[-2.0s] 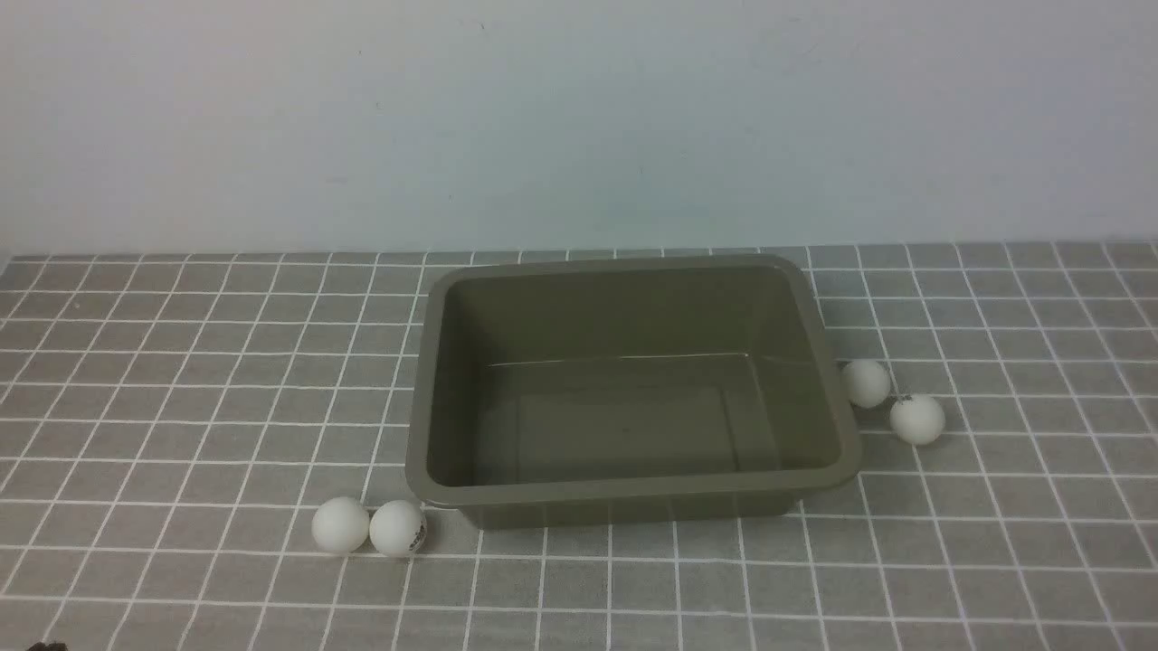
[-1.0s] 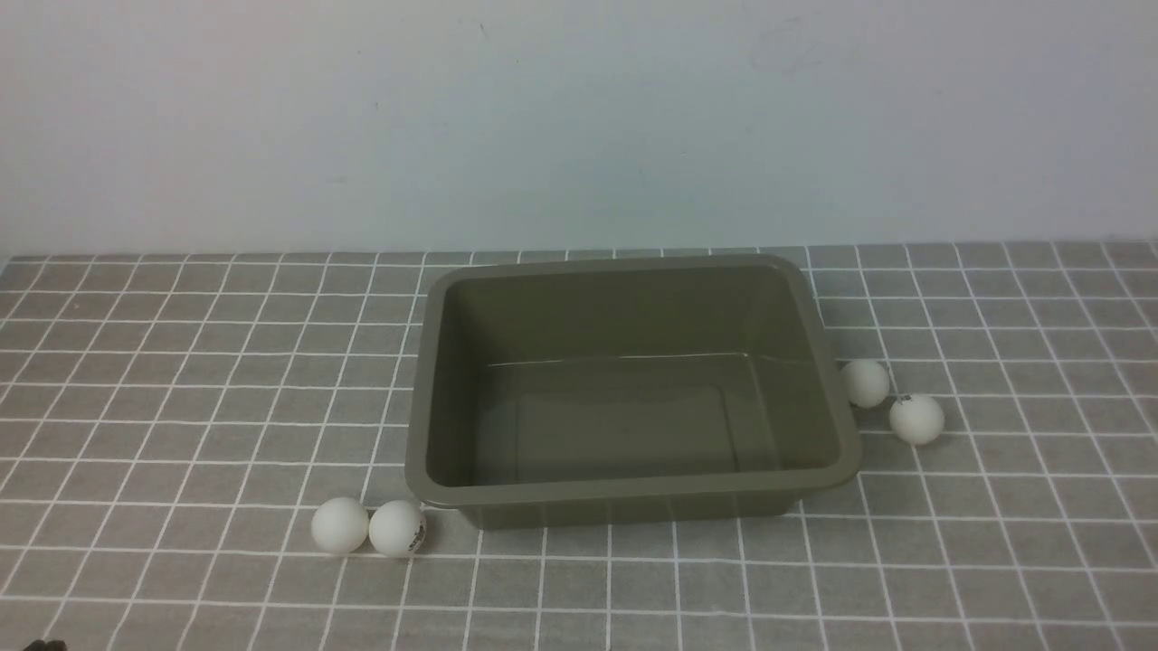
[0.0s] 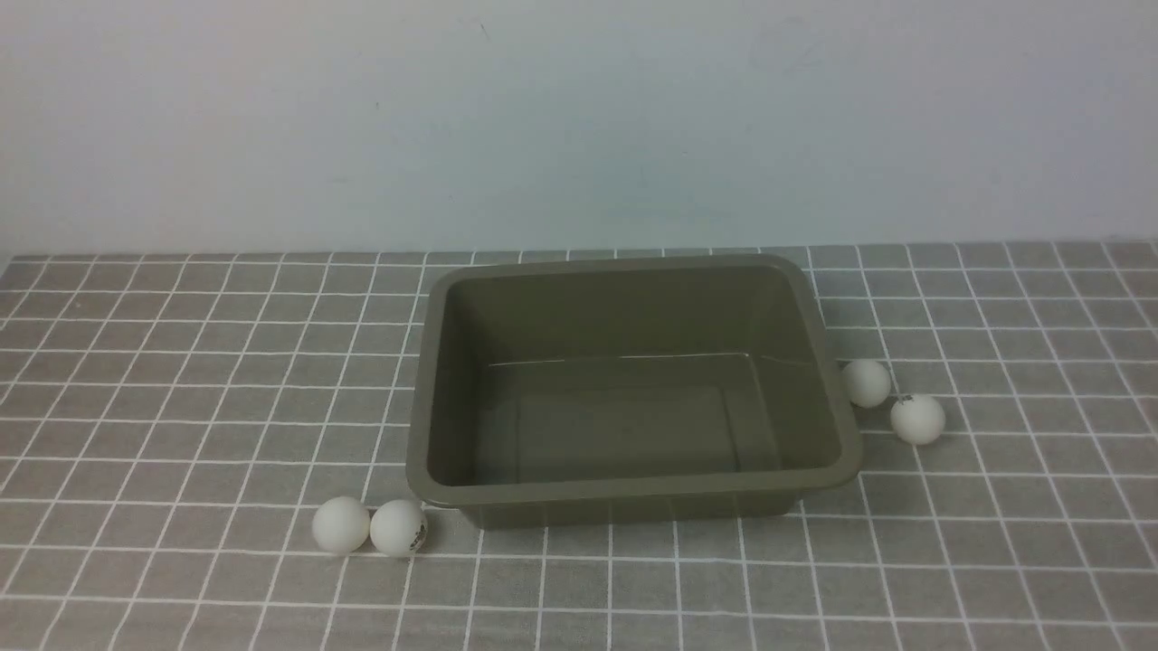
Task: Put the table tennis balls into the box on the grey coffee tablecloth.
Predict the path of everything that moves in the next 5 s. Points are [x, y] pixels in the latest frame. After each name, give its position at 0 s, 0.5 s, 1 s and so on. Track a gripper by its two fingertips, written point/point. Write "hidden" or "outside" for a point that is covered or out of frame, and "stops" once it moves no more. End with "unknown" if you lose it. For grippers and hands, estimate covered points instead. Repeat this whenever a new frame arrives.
white table tennis ball: [340, 524] [340, 525] [339, 526] [338, 526] [306, 504] hidden hidden [558, 429] [598, 410] [632, 404] [645, 390]
white table tennis ball: [396, 528] [396, 528] [396, 528] [396, 528] [420, 534] [429, 537] [431, 534] [435, 529] [436, 528] [436, 528] hidden
white table tennis ball: [917, 420] [917, 420] [917, 420] [917, 420] [917, 420] [917, 420] [917, 420] [921, 421] [923, 393] [851, 275] [783, 332]
robot's left gripper: outside [171, 550]/[171, 550] [255, 494]/[299, 497] [287, 497]/[360, 506] [304, 533]/[348, 537] [345, 352]/[392, 359] [498, 391]/[552, 408] [404, 317]/[418, 322] [264, 403]/[264, 403] [342, 534]/[361, 542] [374, 533]/[433, 565]
robot's right gripper: outside outside outside outside outside outside [1000, 372]/[1053, 374] [882, 394]/[952, 393] [917, 422]/[964, 417] [790, 272]/[838, 271] [745, 310]/[825, 298]

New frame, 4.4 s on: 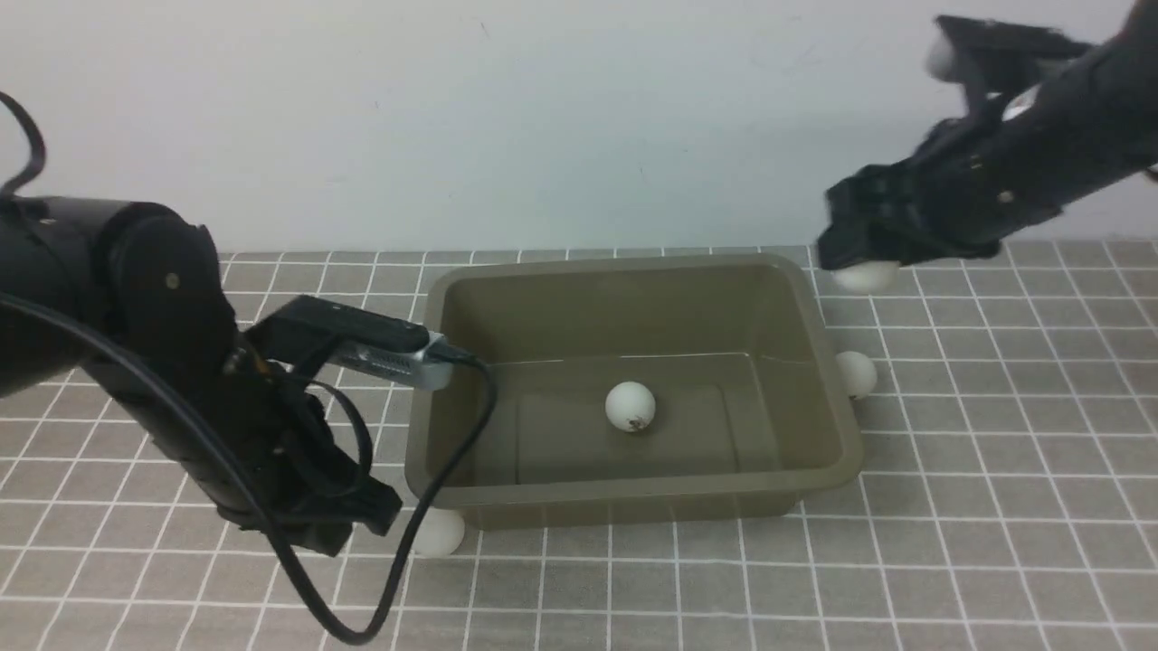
white table tennis ball: [630, 407] [642, 393] [655, 379] stops
white table tennis ball: [436, 528] hidden hidden hidden hidden hidden hidden [497, 386] [494, 398] [492, 409] [492, 414]
white table tennis ball: [865, 264] [797, 321] [729, 378] [675, 410] [653, 406] [642, 404] [632, 403] stops
white table tennis ball: [852, 374] [852, 374] [852, 374] [852, 374] [860, 361] [879, 329] [898, 296] [882, 293] [811, 334] [741, 375] [691, 403]
robot's left gripper: [327, 536]/[335, 539] [368, 530]/[426, 559] [392, 518]/[448, 550] [405, 529]/[440, 549] [361, 397]/[406, 415] [448, 365]/[490, 375] [452, 356]/[514, 371] [352, 127]/[352, 127] [202, 316]/[202, 316] [184, 305]/[184, 305] [211, 226]/[211, 226]
robot's right gripper: [830, 255]/[879, 255] [741, 319]/[820, 310] [742, 249]/[822, 237] [770, 221]/[850, 220] [887, 239]/[968, 241] [848, 355]/[920, 359] [844, 382]/[888, 386] [788, 240]/[835, 237] [739, 265]/[816, 252] outside outside

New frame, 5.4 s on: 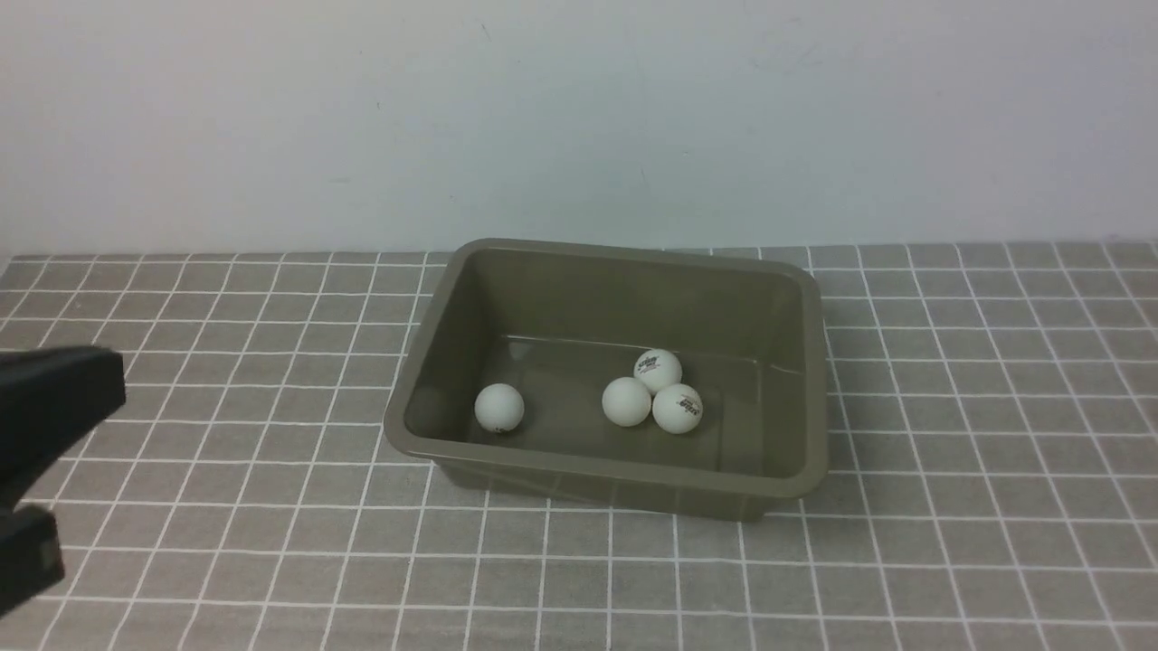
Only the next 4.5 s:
robot's left gripper: [106, 366]/[106, 366] [94, 430]/[94, 430] [6, 521]/[6, 521] outside stops

